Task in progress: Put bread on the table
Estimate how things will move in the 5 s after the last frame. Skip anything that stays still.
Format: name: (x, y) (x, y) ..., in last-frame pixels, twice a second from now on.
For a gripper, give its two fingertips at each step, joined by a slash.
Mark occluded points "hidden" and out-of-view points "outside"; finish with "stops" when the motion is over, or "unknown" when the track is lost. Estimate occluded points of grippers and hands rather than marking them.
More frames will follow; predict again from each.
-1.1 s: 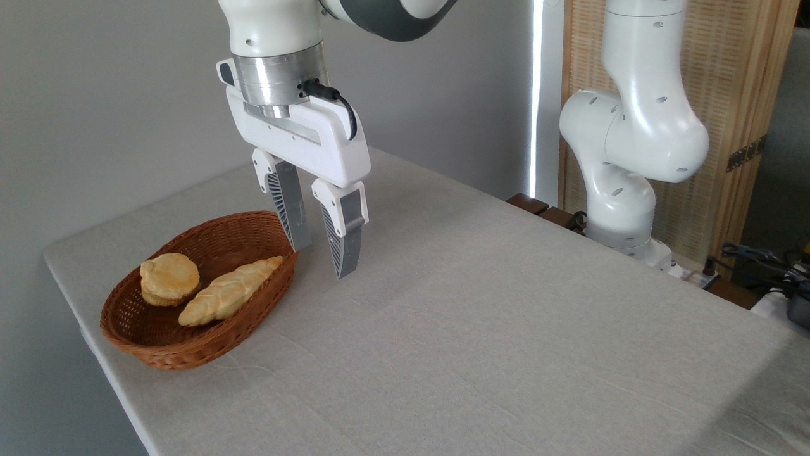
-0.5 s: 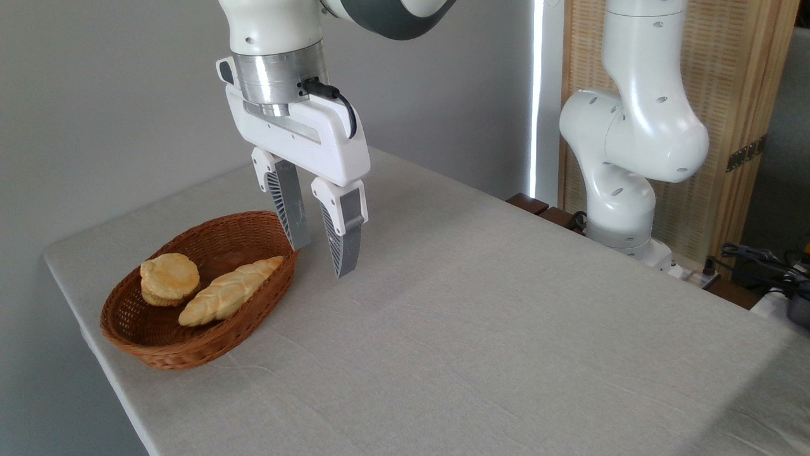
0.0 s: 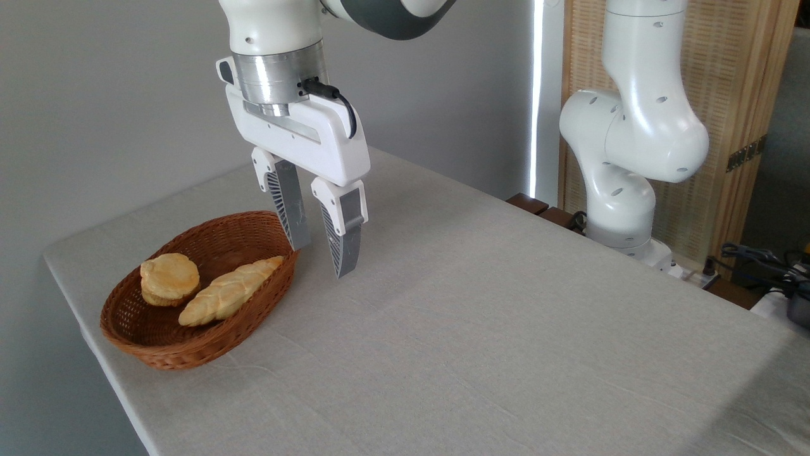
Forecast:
robot gripper: (300, 248)/(344, 276) (296, 246)/(340, 274) (249, 234)/(297, 263) (189, 230)/(251, 252) (149, 232)/(215, 249) (140, 249)/(205, 262) (142, 263)/(204, 271) (144, 277)/(203, 281) (146, 288)/(202, 289) (152, 283)/(201, 286) (154, 269)/(190, 271)

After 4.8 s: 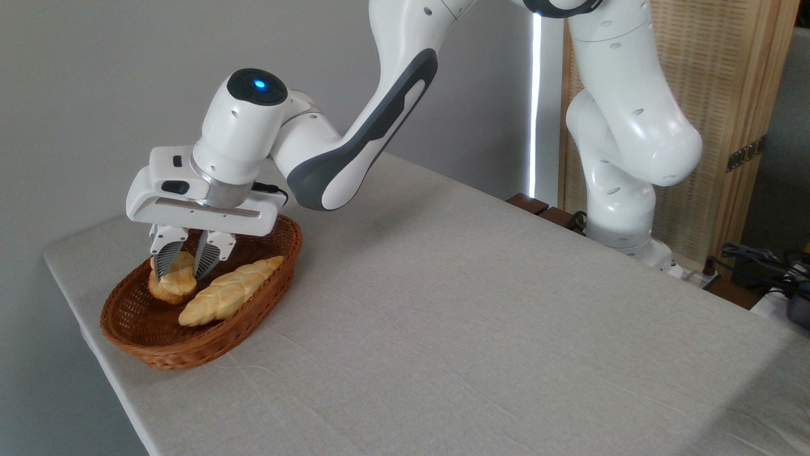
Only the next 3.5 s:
round bread bun: (173, 277) (158, 252) (233, 257) (301, 299) (317, 315) (325, 333) stops
robot gripper: (159, 281)/(196, 282) (146, 250)/(181, 255) (209, 251)/(253, 262) (278, 287)/(315, 308) (296, 300)/(330, 326) (294, 305)/(334, 332) (277, 290)/(319, 315) (276, 206)/(319, 233)

